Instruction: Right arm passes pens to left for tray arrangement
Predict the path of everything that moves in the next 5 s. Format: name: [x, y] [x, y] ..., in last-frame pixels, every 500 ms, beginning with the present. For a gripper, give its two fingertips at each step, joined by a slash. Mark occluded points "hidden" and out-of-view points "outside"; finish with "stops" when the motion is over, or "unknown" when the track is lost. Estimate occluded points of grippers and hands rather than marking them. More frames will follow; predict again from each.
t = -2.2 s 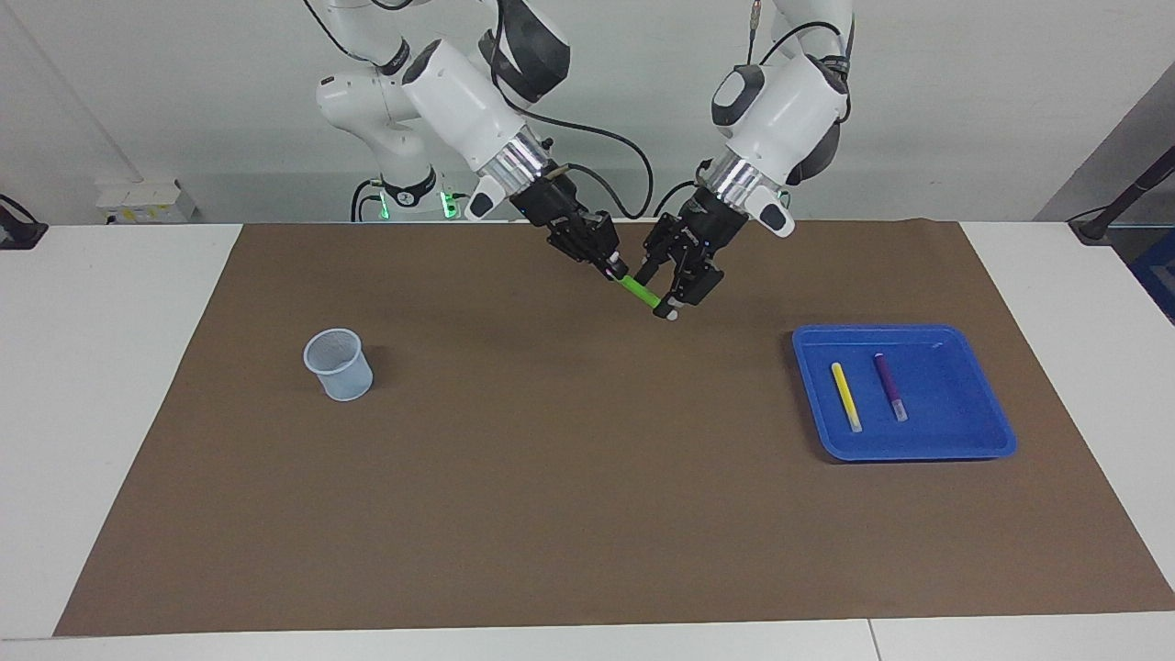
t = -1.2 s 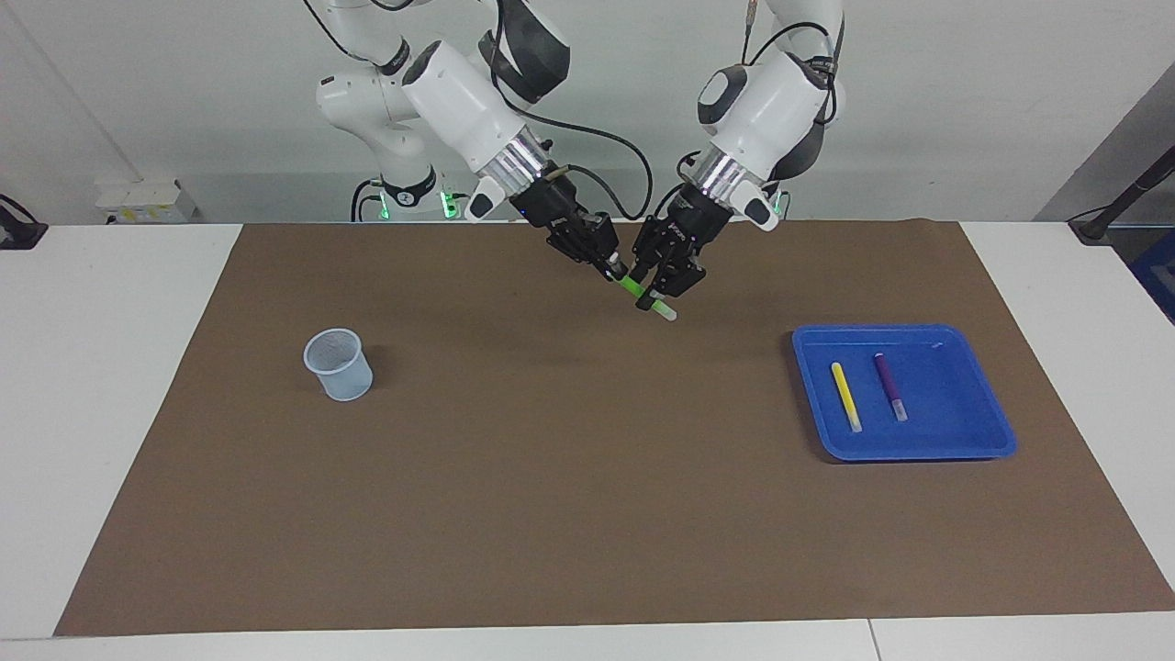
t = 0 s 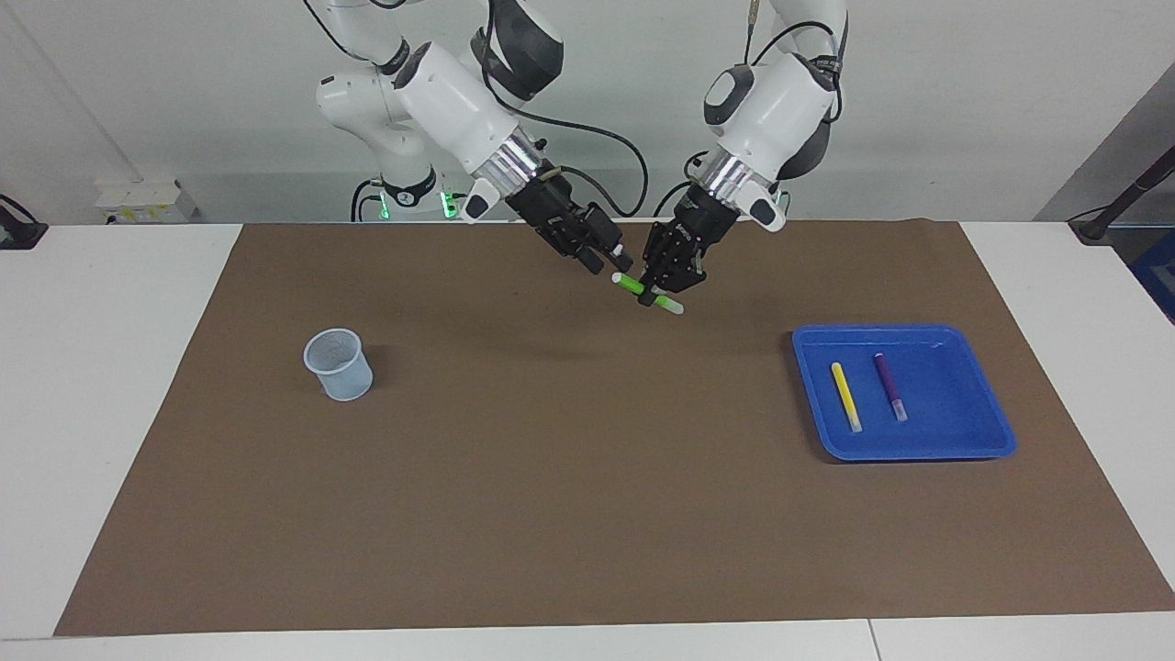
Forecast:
green pen: [648, 294] [699, 288] [781, 281] [842, 283] [884, 300] [910, 326] [926, 355] [936, 373] [938, 382] stops
robot's left gripper: [642, 303]/[638, 296] [694, 296]/[693, 290] [772, 286]/[775, 282] [835, 284]/[842, 281] [873, 300]/[881, 299] [906, 325]/[914, 324] [913, 360]/[922, 359] [925, 369]/[934, 369] [932, 381]/[941, 381] [929, 386]/[955, 385] [930, 386]/[964, 385]
robot's right gripper: [603, 271]/[628, 268] [505, 274]/[552, 267] [440, 274]/[496, 268] [373, 288]/[432, 275] [356, 294]/[416, 280] [361, 297]/[420, 282] [356, 298]/[415, 284] stops

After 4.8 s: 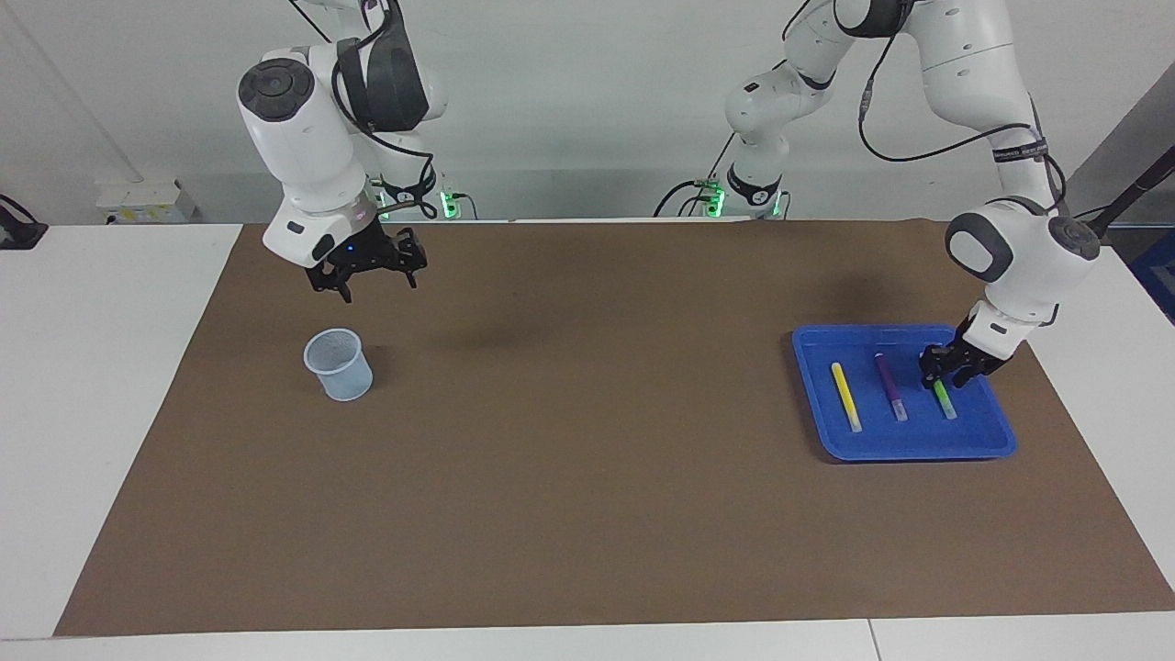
robot's left gripper: [928, 386]/[957, 385] [942, 383]/[981, 381] [957, 373]/[1008, 369] [929, 355]/[984, 346] [924, 321]/[984, 311] [904, 287]/[966, 279] stops

